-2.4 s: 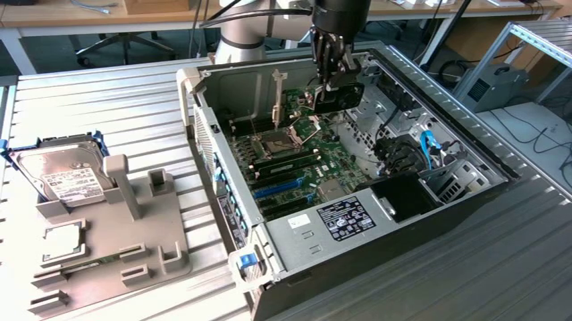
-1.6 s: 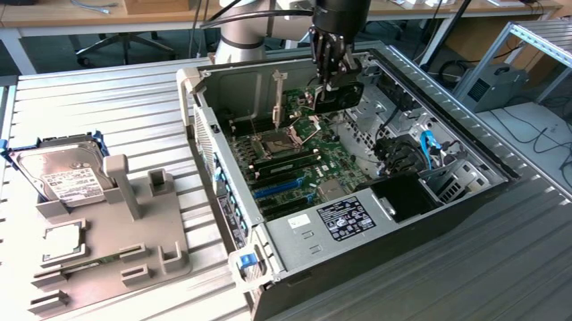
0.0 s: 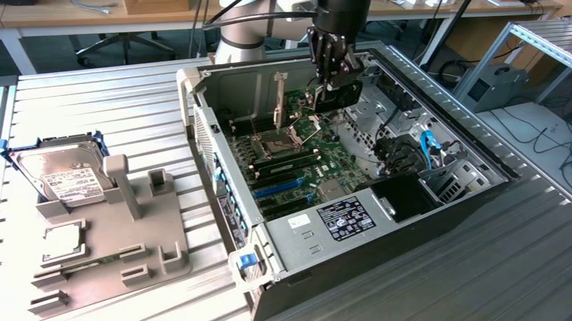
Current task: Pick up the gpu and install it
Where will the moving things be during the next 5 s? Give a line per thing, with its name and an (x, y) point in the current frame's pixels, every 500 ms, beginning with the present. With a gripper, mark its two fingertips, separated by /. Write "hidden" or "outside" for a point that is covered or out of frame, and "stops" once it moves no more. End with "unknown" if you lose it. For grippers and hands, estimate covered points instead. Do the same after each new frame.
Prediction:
green graphics card with black fan: (319, 100) (319, 100) (319, 100) (318, 100) (315, 100) (307, 101) stops
gripper: (323, 91)/(327, 97) (323, 91)/(327, 97) (323, 91)/(327, 97) (323, 91)/(327, 97) (319, 92)/(325, 97) (310, 93)/(315, 99) stops

